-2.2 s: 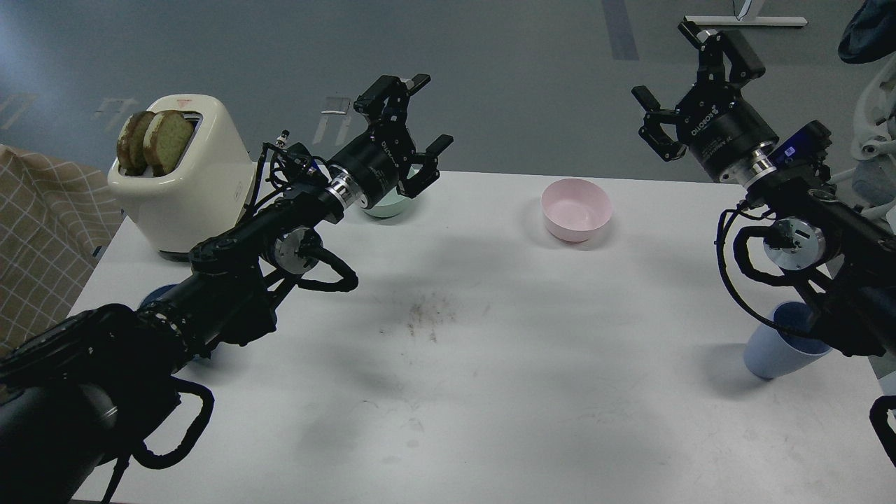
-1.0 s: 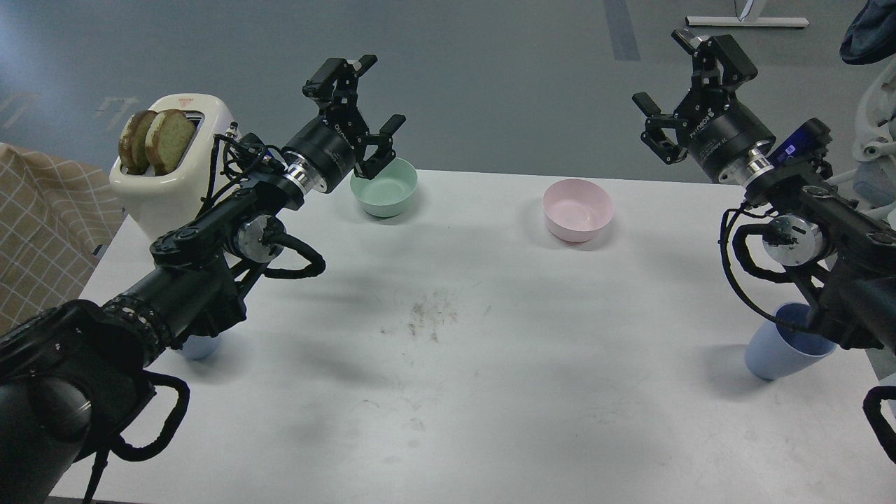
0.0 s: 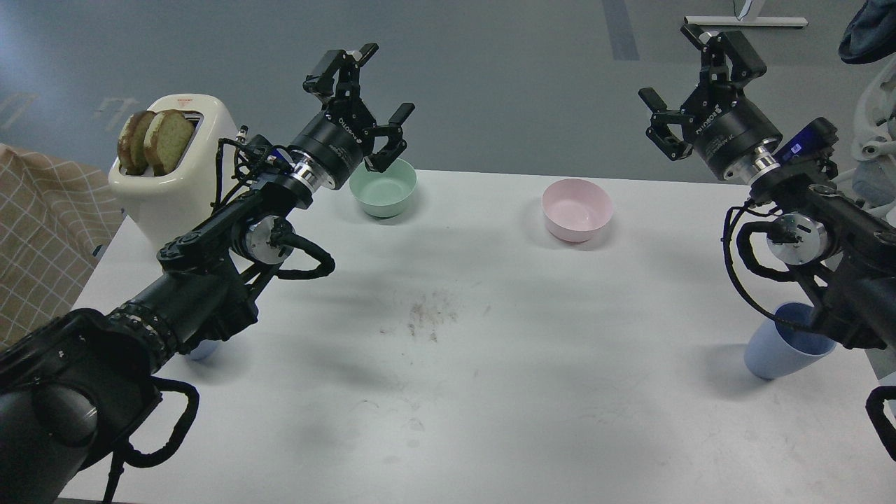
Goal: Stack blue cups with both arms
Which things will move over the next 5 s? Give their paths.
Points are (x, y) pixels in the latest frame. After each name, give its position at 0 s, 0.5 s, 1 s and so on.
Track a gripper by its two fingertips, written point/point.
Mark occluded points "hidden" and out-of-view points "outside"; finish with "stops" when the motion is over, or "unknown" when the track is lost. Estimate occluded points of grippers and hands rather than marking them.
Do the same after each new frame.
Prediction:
blue cup: (178, 322) (178, 322) (178, 322) (178, 322) (178, 322) (178, 322) (177, 323) (182, 311) (240, 261) (386, 246) (467, 297)
robot's left gripper: (374, 49)/(408, 103) (375, 50)/(408, 105) outside (147, 70)/(110, 82) (141, 251)/(92, 246) (166, 287)/(121, 283) (162, 307)/(139, 305) (155, 314)/(155, 314) (196, 242)/(196, 242) (362, 219)/(362, 219) (465, 269)/(465, 269)
robot's right gripper: (688, 27)/(646, 86) (688, 31)/(646, 90) (685, 33)/(645, 92) (684, 39)/(646, 98) (675, 39)/(638, 98) (680, 38)/(642, 97) (680, 38)/(642, 97) (679, 42)/(642, 101) (677, 40)/(639, 99) outside/(646, 16) outside

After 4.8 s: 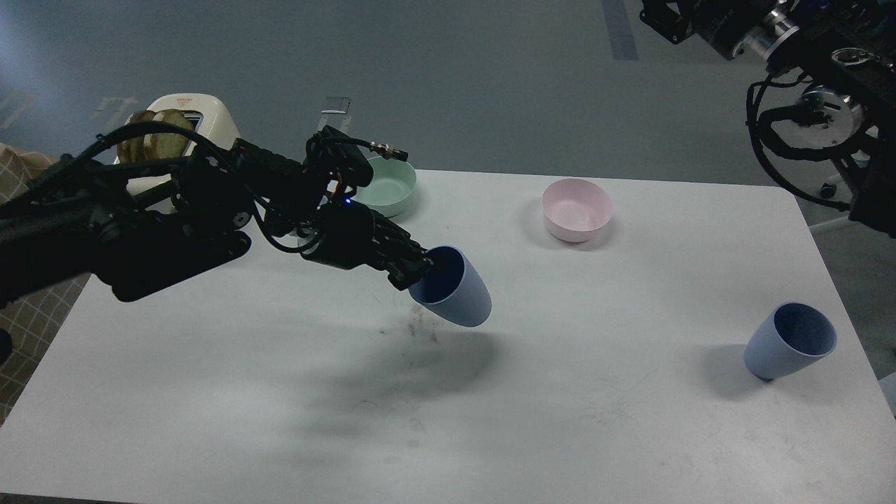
blue cup: (451, 287) (484, 307) (473, 307) (481, 304) stops
robot's left gripper: (430, 262)/(430, 262) (480, 286)/(480, 286) (467, 287)/(467, 287) (476, 303)/(457, 271) (482, 261)/(456, 219) (465, 11)/(424, 25) outside outside/(316, 8) outside/(338, 30) outside/(338, 39) outside/(337, 39)
robot's right gripper: outside outside outside outside outside outside (807, 55)/(815, 106) (868, 277)/outside (847, 318)/outside (798, 320)/(841, 315) (806, 327)/(816, 326)

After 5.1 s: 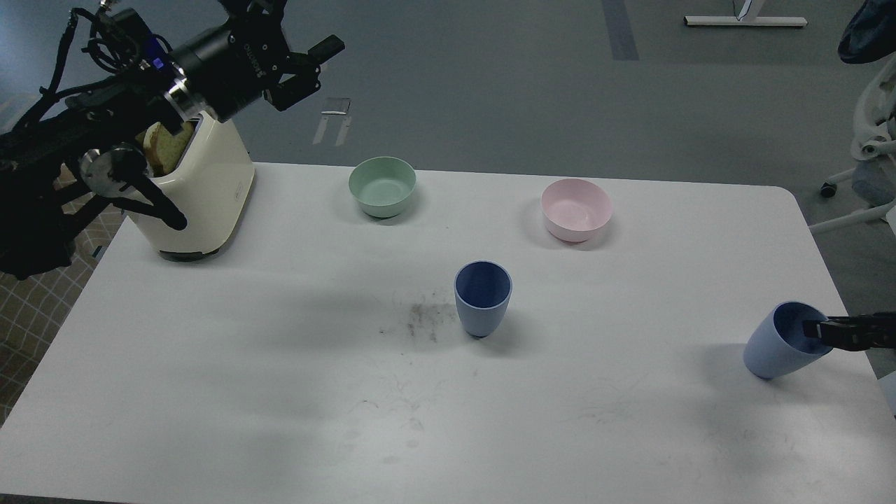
blue cup: (790, 340) (787, 275) (784, 186) (638, 132) (517, 231) (506, 243) (495, 252) (491, 262) (486, 283) stops
robot's left gripper: outside/(337, 39) outside/(337, 39) outside/(339, 41) outside/(331, 37) outside/(332, 37) outside/(327, 36) outside/(327, 36) outside/(328, 36) outside/(328, 35) outside/(325, 36) outside/(317, 30)
robot's right gripper: (809, 327)/(814, 326) (839, 313)/(839, 313) (840, 190)/(840, 190) (659, 102)/(659, 102) (526, 200)/(526, 200) (518, 212)/(518, 212) (509, 222)/(509, 222) (502, 233)/(506, 227) (490, 243)/(518, 211) (514, 83)/(564, 64) outside

